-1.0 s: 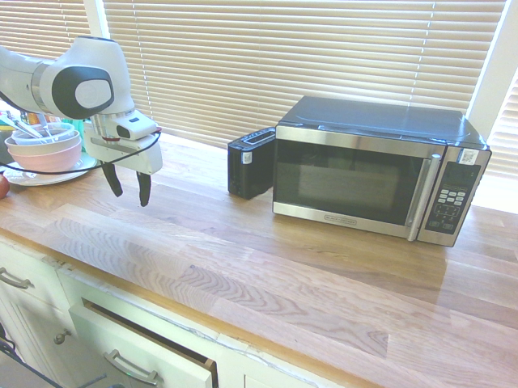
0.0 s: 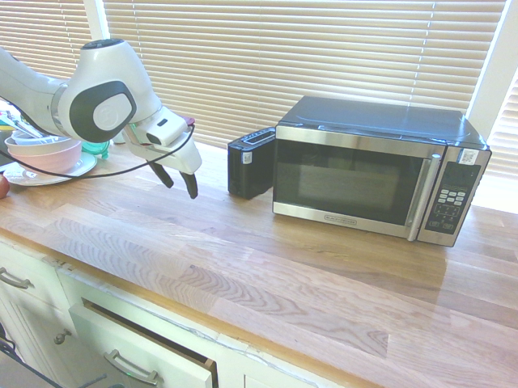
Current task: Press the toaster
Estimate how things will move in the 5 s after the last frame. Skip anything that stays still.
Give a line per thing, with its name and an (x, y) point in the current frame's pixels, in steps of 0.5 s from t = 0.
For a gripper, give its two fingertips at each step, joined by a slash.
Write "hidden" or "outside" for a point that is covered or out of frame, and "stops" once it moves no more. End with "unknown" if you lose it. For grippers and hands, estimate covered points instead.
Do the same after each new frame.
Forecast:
gripper: (192, 192)/(169, 183) (221, 165)/(199, 161) (234, 132)/(212, 133) (238, 136)/(216, 137) (239, 140)/(217, 140) (237, 149)/(224, 148) (234, 142)/(229, 142) (232, 129)/(232, 129) (234, 138)/(234, 138) (232, 145)/(232, 145) (235, 154)/(235, 154)

